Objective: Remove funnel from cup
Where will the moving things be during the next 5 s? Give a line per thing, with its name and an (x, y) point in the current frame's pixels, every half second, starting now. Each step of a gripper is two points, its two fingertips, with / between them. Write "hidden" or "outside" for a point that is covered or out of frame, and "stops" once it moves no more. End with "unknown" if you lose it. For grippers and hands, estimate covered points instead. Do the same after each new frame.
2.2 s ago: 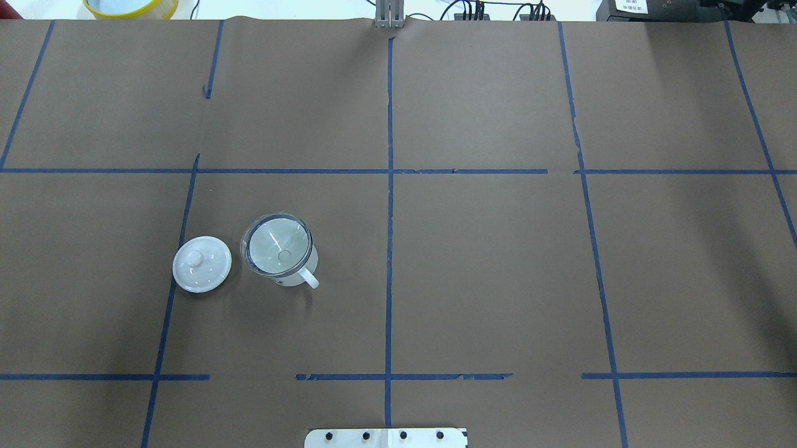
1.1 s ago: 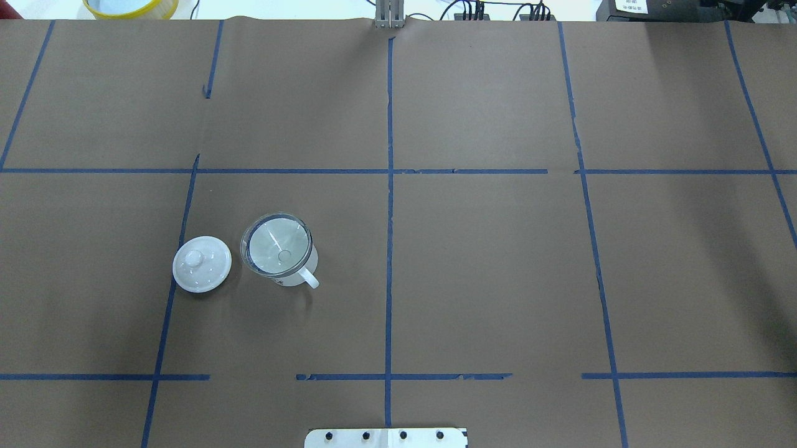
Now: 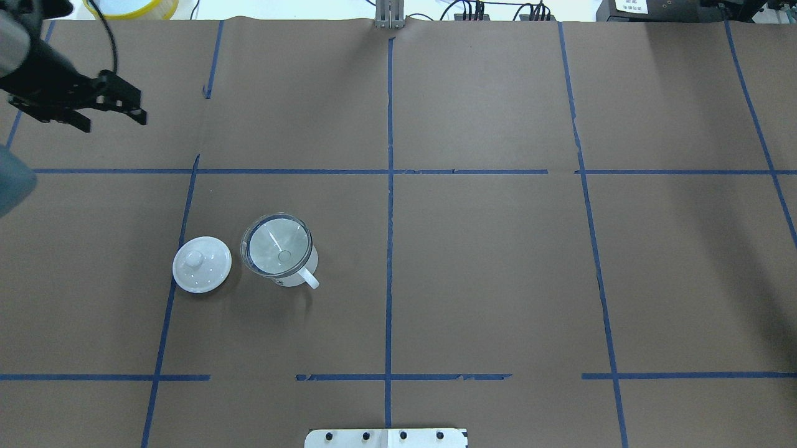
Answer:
clear glass funnel: (276, 245) (276, 245) (276, 245) (276, 245) (276, 245) (273, 248) (254, 188) (248, 116) (255, 81) (255, 81) (260, 91)
robot's left gripper: (90, 127)/(142, 121) (226, 185)/(278, 171) (284, 222)/(334, 208) (292, 237)/(333, 225) (300, 243)/(322, 237) (305, 242)/(307, 241) (282, 177)/(284, 176) (276, 78)/(278, 76) (264, 48)/(265, 46) (260, 54)/(260, 52) (263, 69)/(264, 66)

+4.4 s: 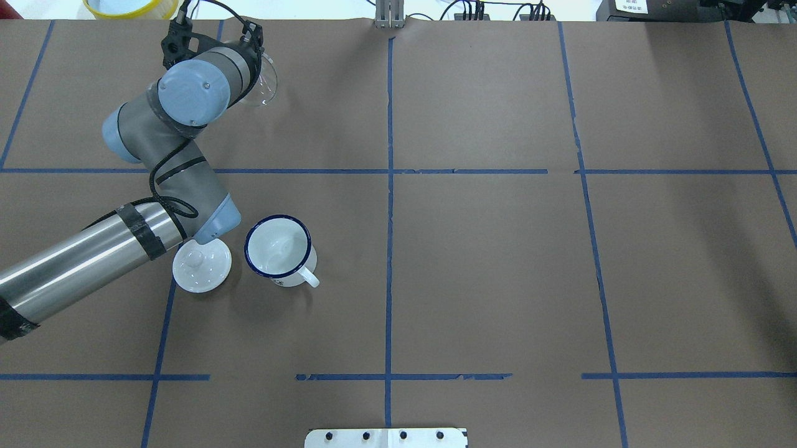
clear glass funnel: (254, 78) (259, 89) stops
robot's left gripper: (259, 50)/(260, 49) (262, 66)/(263, 64) (258, 84)/(266, 64) (241, 100)/(267, 65) (175, 132)/(225, 114) (124, 179)/(178, 172) (149, 229)/(200, 224) (168, 248)/(214, 243) (173, 250)/(216, 245) (176, 253)/(218, 250) (181, 260)/(220, 257)

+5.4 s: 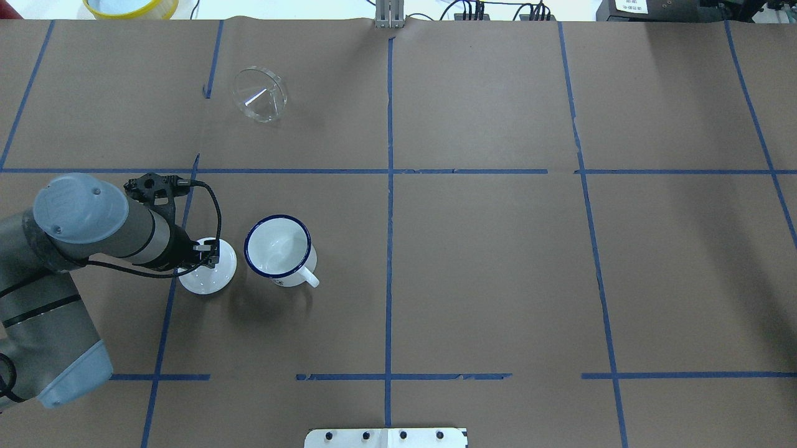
white lid with knob: (207, 265) (199, 259) (195, 244) (213, 232) (262, 232) (273, 243) stops
robot's left gripper: (191, 264)/(214, 262) (192, 262)/(210, 260) (162, 244)/(182, 241) (210, 227)/(231, 223) (251, 231)/(271, 225) (261, 240)/(281, 235) (262, 244)/(282, 238) (261, 244)/(281, 239) (262, 245)/(282, 239) (240, 236)/(286, 226) (94, 146)/(150, 152)

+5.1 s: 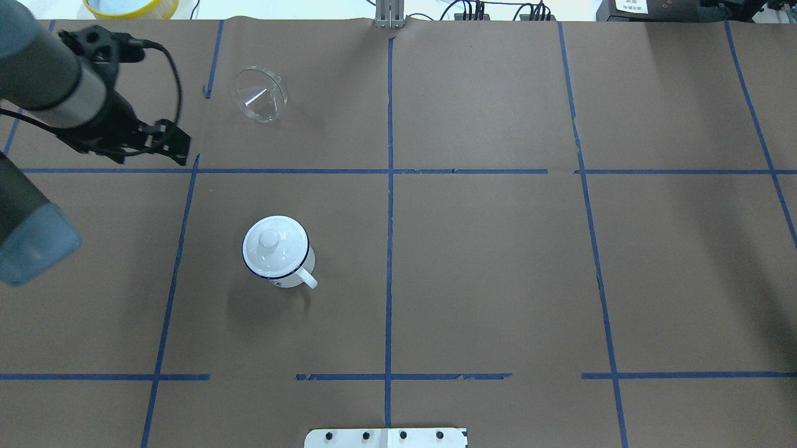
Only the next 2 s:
robot's left gripper: (55, 137)/(112, 145) outside outside outside outside

